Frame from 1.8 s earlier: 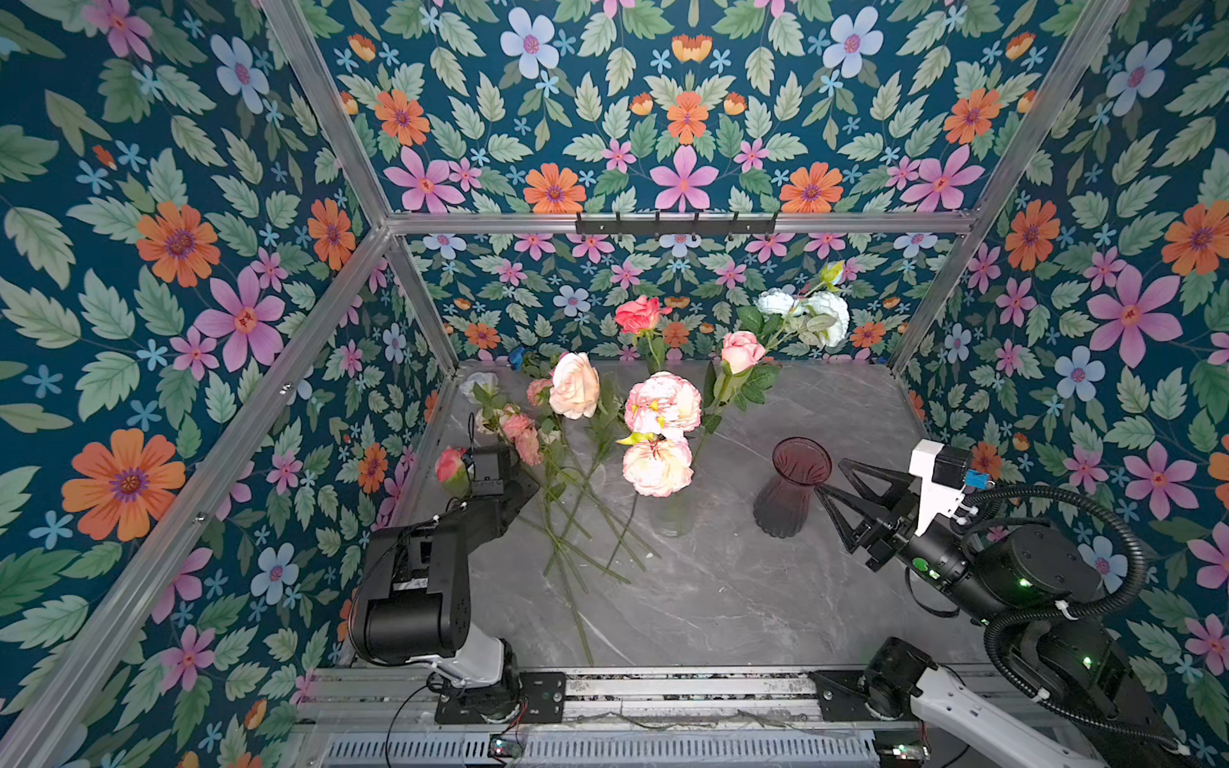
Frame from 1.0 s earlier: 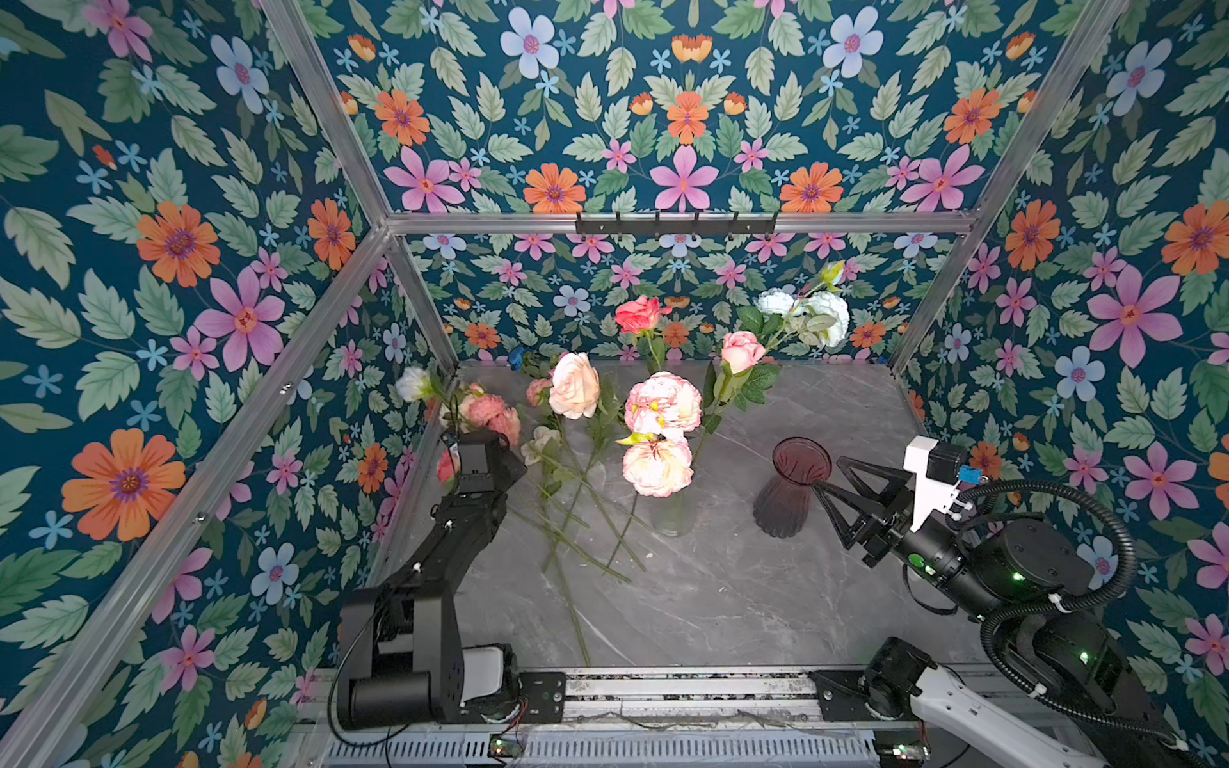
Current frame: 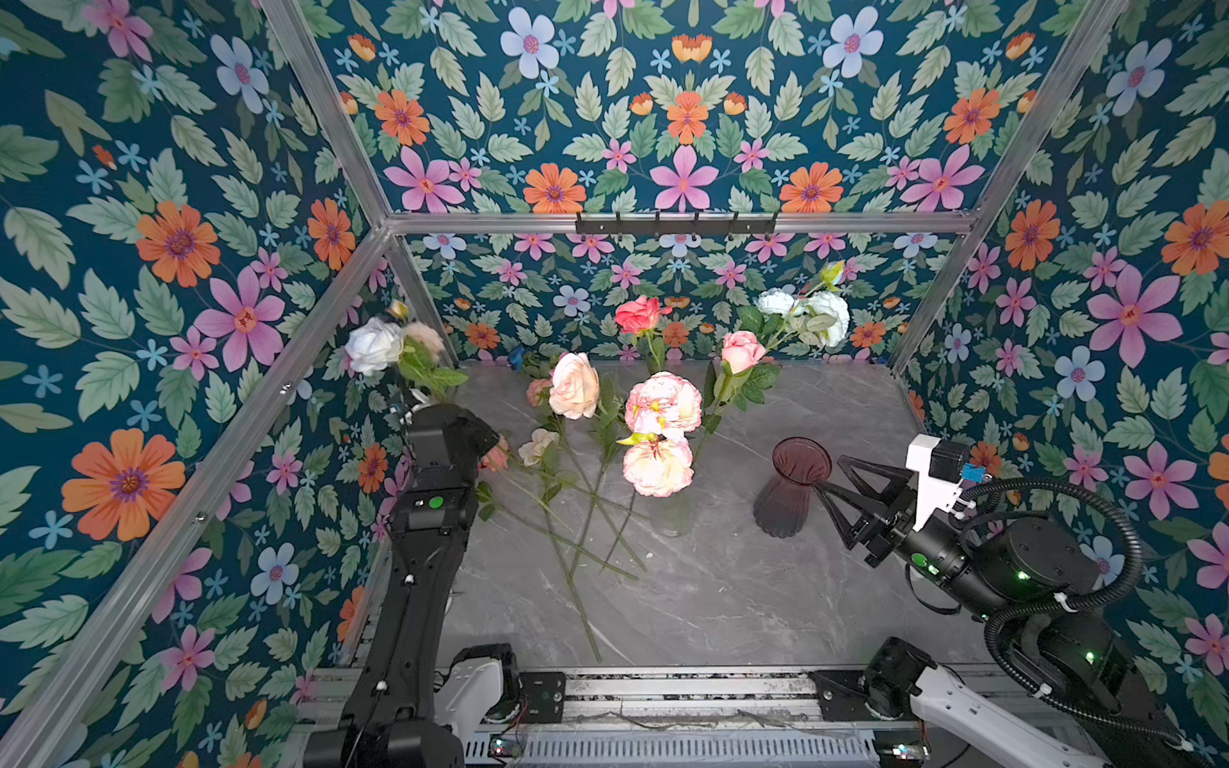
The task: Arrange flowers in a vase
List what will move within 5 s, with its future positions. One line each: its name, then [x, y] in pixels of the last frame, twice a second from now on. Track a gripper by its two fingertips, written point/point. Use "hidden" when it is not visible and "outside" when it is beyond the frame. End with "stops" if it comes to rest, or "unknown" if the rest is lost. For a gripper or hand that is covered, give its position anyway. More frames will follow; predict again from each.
white rose: [438, 399] [429, 421] [417, 429] [403, 434] [338, 405] [227, 335] [255, 225] [353, 211] [457, 222] [459, 227] [426, 211]
cream peony stem with bud: [490, 430] [522, 462] [537, 473] stops
robot's left gripper: [468, 421]/[470, 419] [513, 469]/[515, 467] [497, 480]/[530, 447] [484, 465]/[506, 441] [451, 417]/[452, 416] [398, 327]/[399, 326] [451, 202]/[452, 201] [624, 254]/[625, 254] [650, 281]/[650, 282] [649, 288]/[650, 288] [640, 256]/[640, 257]
robot's right gripper: [816, 478]/[838, 457] [813, 479]/[835, 459] [808, 479]/[830, 459] [806, 475]/[828, 454] [806, 473]/[827, 452] [808, 460]/[829, 437] [809, 439]/[827, 413] [762, 322]/[784, 283] [616, 316]/[635, 272] [614, 315]/[632, 270] [622, 320]/[642, 272]

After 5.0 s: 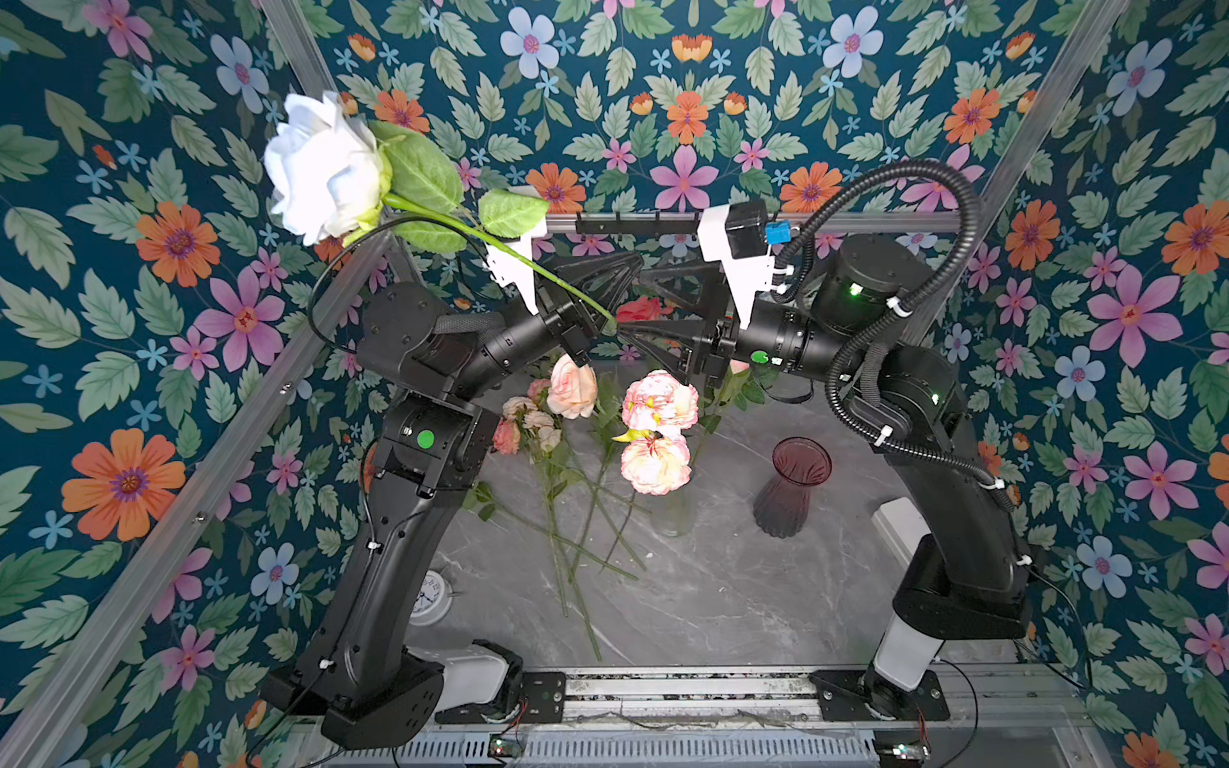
white rose: [426, 211] [446, 202] [553, 125] [675, 143] [775, 186] [803, 244] [776, 268] [749, 292] [732, 350] [714, 409] [712, 411]
robot's left gripper: [640, 256]/[640, 257] [649, 239]/[649, 240] [606, 233]/[650, 268] [538, 247]/[595, 270] [443, 353]/[502, 346] [470, 418]/[522, 407] [497, 442]/[546, 432] [502, 446]/[550, 435] [510, 447]/[558, 438] [517, 447]/[564, 437] [492, 454]/[543, 436]
robot's right gripper: [622, 320]/[642, 272] [613, 318]/[618, 306] [656, 289]/[657, 288] [765, 263]/[767, 261] [778, 335]/[779, 334] [771, 363]/[771, 363] [748, 369]/[749, 369] [721, 370]/[722, 370] [707, 392]/[707, 392] [695, 446]/[716, 427] [702, 509]/[735, 488]

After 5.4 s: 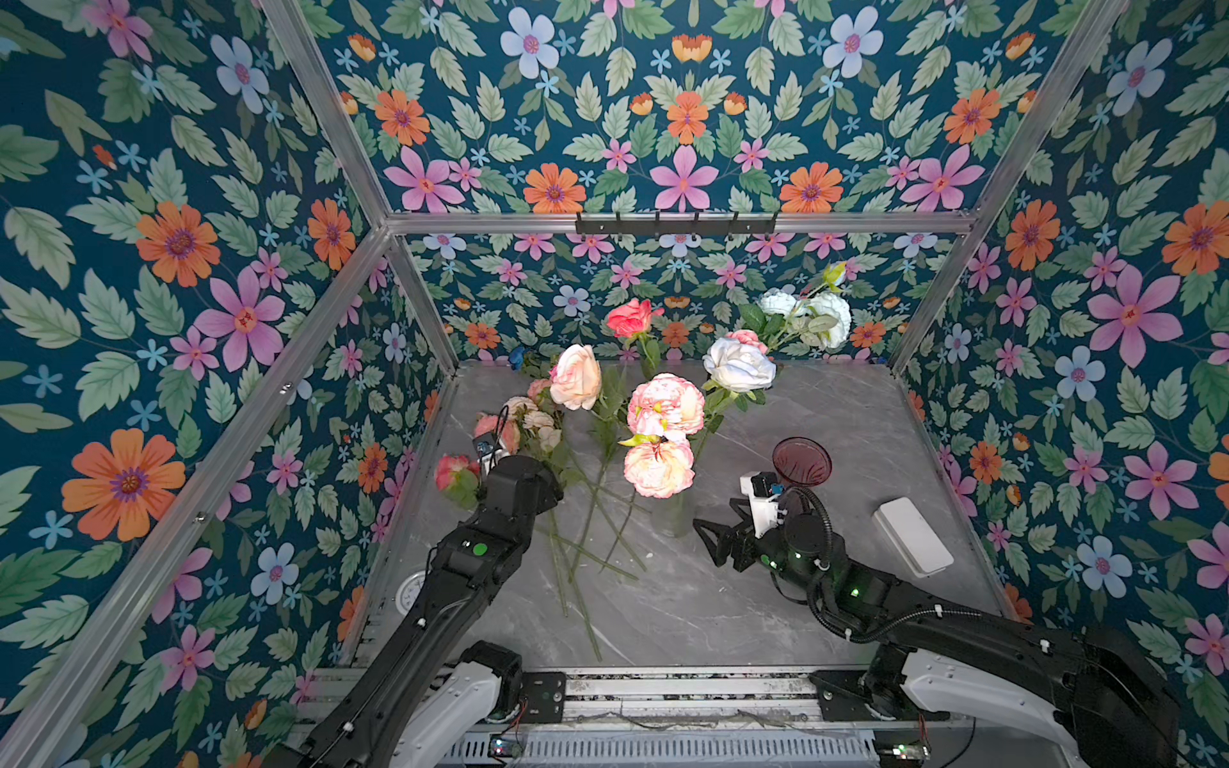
cream peony stem with bud: [545, 476] [545, 476] [541, 474] [518, 450] [496, 364] [510, 330] [548, 338] [567, 355] [602, 375] [675, 385] [741, 371]
robot's left gripper: [508, 484]/[545, 467] [517, 493]/[540, 474] [537, 488]/[546, 480] [516, 461]/[518, 459] [484, 409]/[487, 409] [529, 446]/[532, 450] [545, 473]/[547, 478] [556, 492]/[557, 498] [556, 484]/[559, 504] [461, 409]/[513, 441] [469, 433]/[515, 433]
robot's right gripper: [694, 521]/[727, 501] [715, 516]/[743, 498] [753, 510]/[785, 493] [761, 505]/[795, 489] [766, 490]/[798, 463] [723, 540]/[729, 463] [644, 535]/[647, 440] [581, 507]/[585, 411] [545, 449]/[545, 447] [673, 520]/[672, 518] [750, 478]/[751, 476]

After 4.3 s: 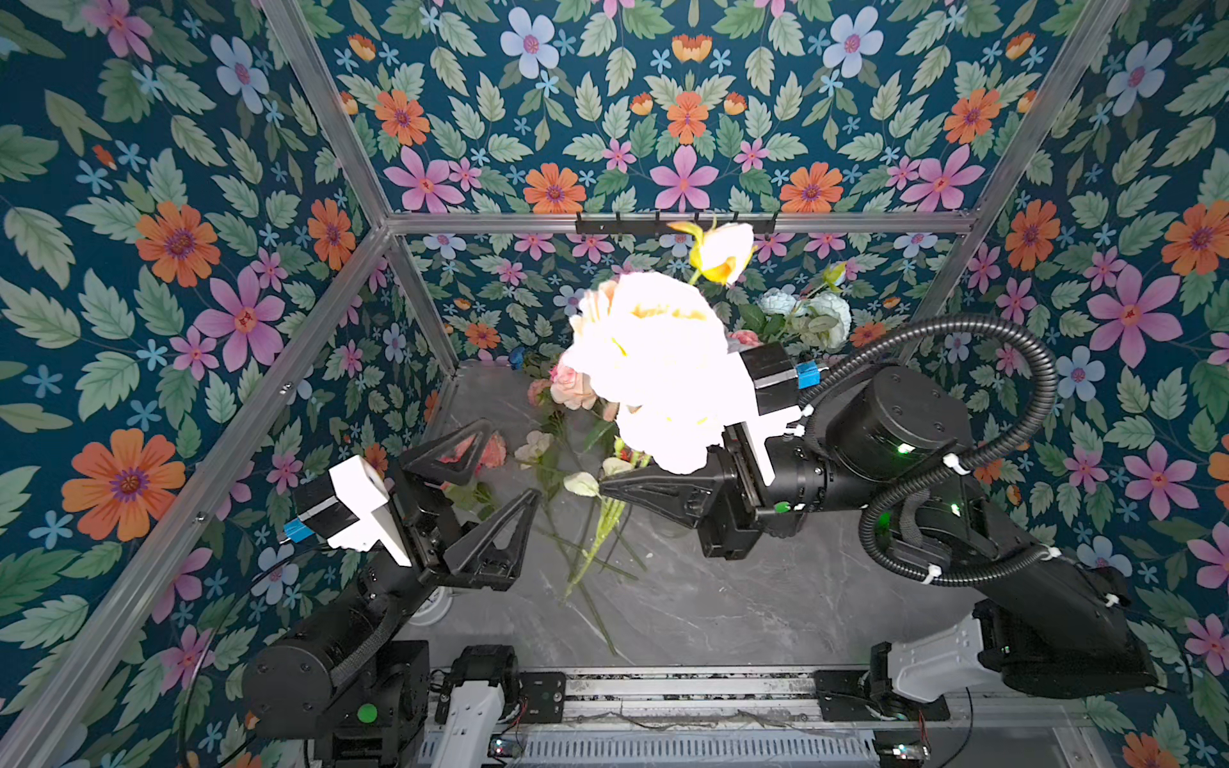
white rose: hidden hidden [710, 413] [703, 408] [693, 401] [671, 399] [645, 399] [625, 399] [628, 399] [632, 397] [644, 384]
cream peony stem with bud: [649, 390] [715, 377] [780, 364] [775, 368] [731, 405] [728, 423] [735, 435] [737, 457] [716, 502] [700, 504] [663, 495]
clear glass vase: [670, 499] [670, 499] [670, 499] [670, 499] [670, 499] [667, 500] [662, 502] [659, 503] [658, 502] [654, 496] [654, 480]
pink double peony stem: [661, 444] [661, 444] [661, 444] [658, 442] [646, 435] [644, 429] [645, 423] [646, 420] [648, 425] [647, 424] [639, 407]
peach rose: [601, 411] [601, 411] [601, 411] [603, 412] [613, 419] [618, 434] [623, 451] [625, 465] [621, 466] [613, 460] [606, 435]
red rose: hidden hidden [643, 357] [644, 358] [647, 362] [627, 374] [601, 387] [581, 397] [584, 394] [589, 386] [606, 366]
light pink rose: [722, 390] [722, 390] [722, 390] [719, 385] [715, 381] [694, 378] [669, 375] [649, 372] [652, 372] [657, 371] [671, 359]
pale blue flower spray: [780, 349] [780, 349] [780, 349] [778, 348] [770, 341] [749, 337] [726, 333] [707, 330] [712, 331] [722, 332] [739, 329]
robot's left gripper: [490, 419]/[535, 483] [448, 423]/[500, 434] [485, 443]/[527, 437] [498, 451]/[538, 444] [510, 457]/[548, 451] [523, 466]/[559, 460] [546, 475]/[579, 467] [556, 484]/[591, 472] [575, 485]/[612, 471] [600, 465]/[631, 453] [623, 465]/[650, 456]
robot's right gripper: [607, 473]/[607, 471] [753, 530]/[753, 528] [764, 388]/[764, 387] [732, 383]/[732, 382] [709, 434]/[709, 433] [698, 466]/[705, 460] [690, 488]/[723, 457] [666, 518]/[698, 489] [645, 512]/[678, 483] [639, 497]/[672, 470] [636, 479]/[665, 459]

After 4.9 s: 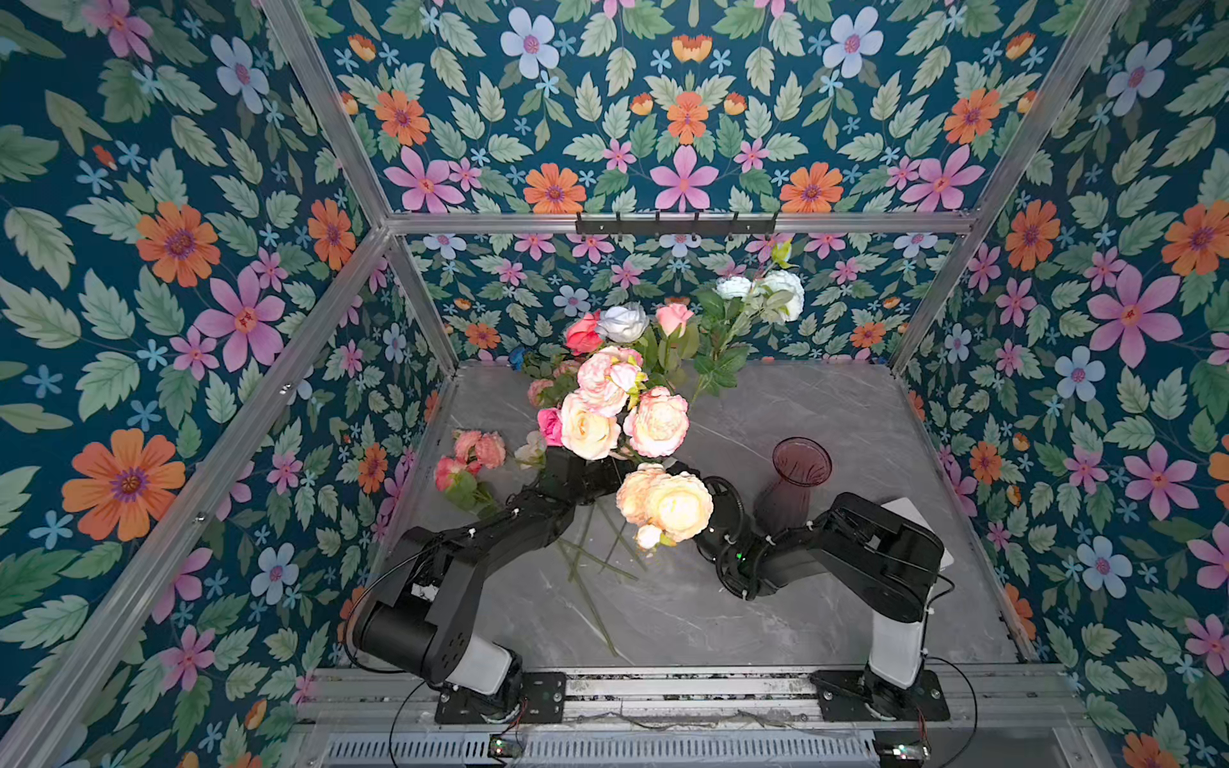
white rose: [641, 388] [653, 366] [664, 345] [681, 314] [694, 293] [697, 287] [671, 305] [666, 359] [677, 370] [686, 331] [690, 310]
cream peony stem with bud: [664, 501] [657, 471] [650, 440] [652, 394] [655, 353] [648, 351] [637, 389] [676, 422] [700, 417] [701, 377] [707, 351]
clear glass vase: [653, 484] [661, 464] [669, 444] [681, 415] [688, 390] [691, 382] [690, 388] hidden hidden [714, 372] [714, 372]
pink double peony stem: [638, 413] [642, 383] [647, 354] [657, 315] [662, 281] [651, 278] [632, 324] [657, 391] [688, 394] [701, 331] [711, 293]
peach rose: [605, 442] [612, 410] [619, 378] [635, 334] [646, 300] [642, 300] [626, 343] [650, 396] [673, 400] [679, 349] [685, 316]
red rose: [603, 371] [620, 347] [637, 323] [656, 291] [669, 266] [675, 262] [637, 295] [638, 357] [653, 370] [659, 327] [665, 301]
light pink rose: [668, 363] [682, 343] [695, 323] [715, 297] [729, 277] [731, 273] [718, 292] [694, 344] [687, 349] [697, 303] [702, 279]
pale blue flower spray: [735, 332] [751, 318] [767, 303] [783, 281] [786, 260] [785, 259] [763, 297] [780, 356] [799, 382] [798, 350] [806, 311]
robot's left gripper: [622, 467]/[649, 458] [624, 454]/[651, 445] [594, 456]/[624, 442] [584, 466]/[616, 452] [580, 468]/[612, 453] [574, 465]/[606, 450] stops
robot's right gripper: [636, 485]/[665, 463] [640, 466]/[668, 448] [656, 436]/[685, 423] [678, 391]/[707, 384] [681, 363]/[709, 358] [682, 363]/[717, 357] [664, 382]/[700, 371] [680, 363]/[711, 358] [683, 348]/[710, 345] [685, 329]/[711, 326] [687, 329]/[713, 326]

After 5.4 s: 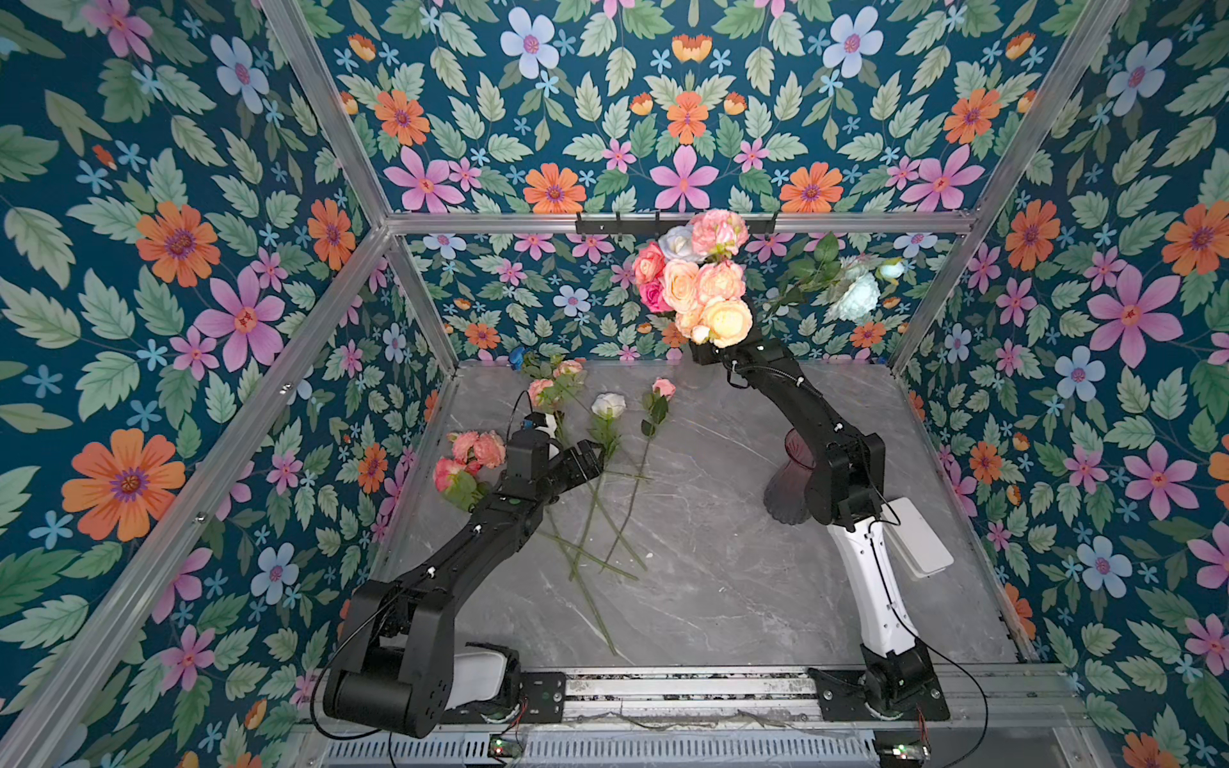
cream peony stem with bud: [716, 342] [724, 338] [712, 351] [711, 353] [702, 363] [698, 380] [694, 363] [691, 352] [696, 354] [692, 352] [686, 353]
pink double peony stem: [718, 276] [718, 273] [707, 288] [711, 287] [715, 297] [716, 315] [711, 299] stops
peach rose: [691, 307] [691, 307] [684, 321] [686, 321] [686, 327] [685, 343] [682, 327] [681, 317] stops
red rose: [668, 294] [668, 300] [665, 309] [667, 307] [667, 308] [665, 319] [668, 307] stops
light pink rose: [705, 273] [705, 273] [705, 282] [705, 283] [705, 289] [705, 302] [705, 292] stops
pale blue flower spray: [822, 298] [830, 284] [821, 272] [820, 287] [826, 295] [828, 317] [828, 304] [828, 296] stops
robot's left gripper: [571, 463]/[603, 447] [572, 463]/[603, 448] [572, 462]/[603, 446] [572, 459]/[603, 444] [570, 458]/[601, 443] [570, 459]/[601, 443] [570, 459]/[601, 443] [569, 456]/[600, 441] [568, 453]/[599, 438] [571, 454]/[601, 438] [638, 400]/[661, 389]
robot's right gripper: [691, 334]/[717, 329] [700, 352]/[726, 344] [703, 375]/[728, 366] [695, 366]/[730, 355] [697, 377]/[736, 366] [701, 377]/[742, 366] [701, 356]/[742, 346] [705, 357]/[747, 347] [711, 355]/[755, 344] [716, 349]/[760, 338] [716, 345]/[761, 335]

